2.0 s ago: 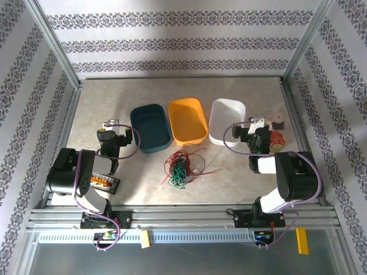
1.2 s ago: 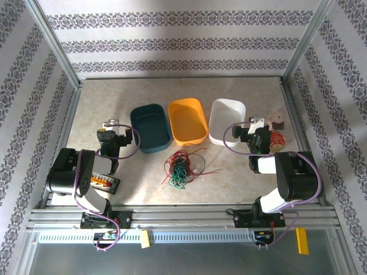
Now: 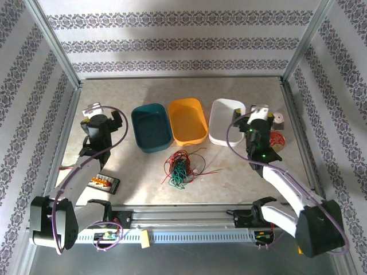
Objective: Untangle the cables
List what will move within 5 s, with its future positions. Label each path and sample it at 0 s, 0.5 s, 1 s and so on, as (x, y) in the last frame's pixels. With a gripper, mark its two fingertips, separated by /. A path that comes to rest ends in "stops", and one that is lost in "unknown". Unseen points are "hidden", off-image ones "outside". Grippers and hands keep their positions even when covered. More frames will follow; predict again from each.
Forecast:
black cable: (192, 164) (192, 164) (192, 164) (195, 161) (209, 138) (216, 129) (220, 124) (224, 118) (225, 126) (227, 128) (229, 127)
red cable bundle: (183, 165) (183, 165) (183, 165) (185, 166) (191, 169) stops
robot's left gripper: (91, 119)/(112, 112) (154, 140)/(174, 146) (169, 154)/(184, 166) (170, 158)/(184, 169) (170, 159)/(184, 170) (170, 161)/(184, 173) (172, 157)/(187, 169) (164, 125)/(185, 130) (150, 131)/(172, 131) (152, 136)/(173, 138) (144, 147)/(164, 147)
robot's right gripper: (240, 110)/(263, 113) (188, 143)/(206, 134) (198, 158)/(210, 155) (205, 156)/(205, 156) (223, 130)/(223, 130) (239, 105)/(240, 105) (264, 77)/(264, 77) (245, 98)/(245, 98) (238, 120)/(238, 120) (224, 108)/(236, 109) (183, 155)/(189, 151)

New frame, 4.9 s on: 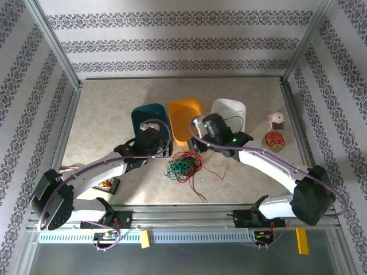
black cable: (188, 165) (188, 165) (187, 165) (189, 161) (198, 148) (214, 126) (232, 102) (228, 112) (224, 122) (223, 126) (224, 126)
black cable: (186, 166) (186, 166) (186, 166) (187, 165) (188, 162) (191, 158) stops
green cable bundle: (179, 168) (179, 168) (179, 168) (179, 168) (181, 165) (185, 161) stops
robot's left gripper: (148, 144)/(168, 145) (147, 153)/(167, 156) (151, 157)/(170, 162) (165, 158)/(182, 166) (169, 159)/(184, 166) (175, 162)/(180, 165) (177, 163)/(178, 164) (177, 160)/(178, 161) (176, 158)/(179, 159) (175, 157)/(179, 159) (171, 153)/(180, 158)
robot's right gripper: (189, 142)/(197, 139) (181, 179)/(185, 175) (184, 175)/(185, 175) (189, 157)/(189, 157) (199, 139)/(199, 139) (222, 116)/(222, 116) (243, 94)/(243, 94) (237, 92)/(237, 93) (233, 115)/(233, 115) (225, 123)/(228, 123) (220, 113)/(229, 113)

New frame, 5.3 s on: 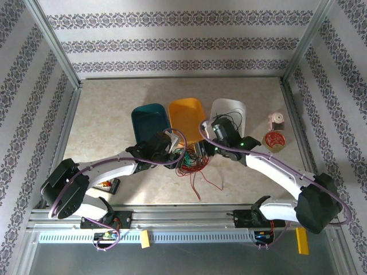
black cable: (192, 159) (193, 159) (193, 158) (196, 155) (207, 141) (217, 127) (224, 116) (224, 111) (224, 105) (227, 112) (226, 120)
robot's left gripper: (171, 153)/(181, 159) (173, 150)/(185, 157) (176, 151)/(187, 158) (177, 152)/(187, 158) (178, 153)/(188, 158) (176, 157)/(186, 163) (175, 159)/(185, 166) stops
robot's right gripper: (197, 146)/(204, 144) (200, 164)/(204, 162) (199, 165)/(203, 163) (203, 158)/(203, 158) (228, 133)/(228, 133) (250, 106)/(250, 106) (259, 77)/(259, 77) (265, 64)/(265, 64) (256, 88)/(256, 88) (266, 97)/(266, 97) (252, 108)/(252, 108)

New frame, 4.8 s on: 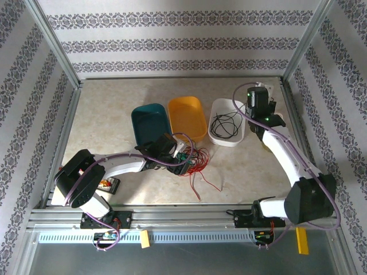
black cable: (229, 119) (224, 122) (225, 126) (226, 125) (227, 123) stops
robot's right gripper: (262, 103)/(262, 103) (234, 115)/(235, 115) (222, 133)/(224, 133) (223, 118)/(232, 119) (196, 150)/(203, 148) (195, 158)/(201, 156) (198, 157)/(199, 157) (203, 151)/(203, 151) (206, 149)/(206, 149) (205, 151)/(205, 151) (202, 152)/(206, 151)

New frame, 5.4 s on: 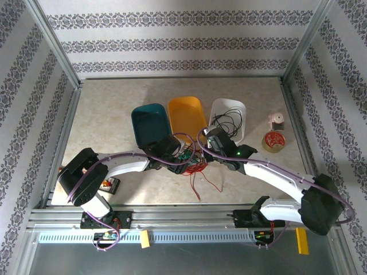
black cable: (193, 156) (209, 147) (209, 146) (213, 144) (217, 144) (219, 144) (217, 144) (214, 144) (212, 142) (215, 136) (213, 160)
red cable bundle: (197, 164) (212, 163) stops
green cable bundle: (187, 156) (205, 149) (209, 151) (211, 150) (213, 149) (212, 151) (207, 153) (201, 155) (198, 156) (198, 155) (196, 158)
robot's left gripper: (170, 158)/(183, 166) (170, 159)/(183, 168) (174, 158)/(186, 168) (193, 148)/(205, 159) (204, 145)/(215, 154) (206, 150)/(212, 155) (200, 157)/(200, 158) (192, 163)/(192, 163) (186, 167)/(186, 167) stops
robot's right gripper: (204, 149)/(204, 149) (222, 131)/(222, 131) (217, 132)/(217, 132) (217, 132)/(217, 132) (224, 131)/(224, 131) (228, 130)/(228, 130) (233, 126)/(233, 126) (233, 124)/(233, 124) (232, 115)/(232, 115) (243, 99)/(243, 99) (252, 72)/(252, 72)

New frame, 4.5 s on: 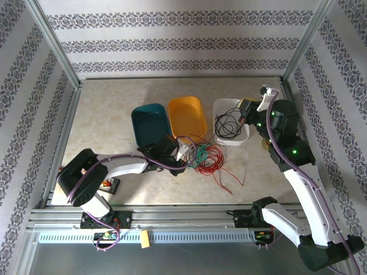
black cable: (215, 136) (213, 160) (213, 160) (214, 161) (216, 158) (222, 143) (229, 128) (234, 116) (232, 120) (230, 124) (229, 125)
robot's right gripper: (243, 100)/(243, 100) (252, 73)/(252, 73) (207, 119)/(217, 117) (200, 156)/(210, 154) (210, 150)/(210, 150) (219, 124)/(220, 124) (246, 85)/(246, 85) (240, 98)/(240, 98) (236, 112)/(236, 112) (236, 122)/(236, 122) (235, 125)/(235, 125)

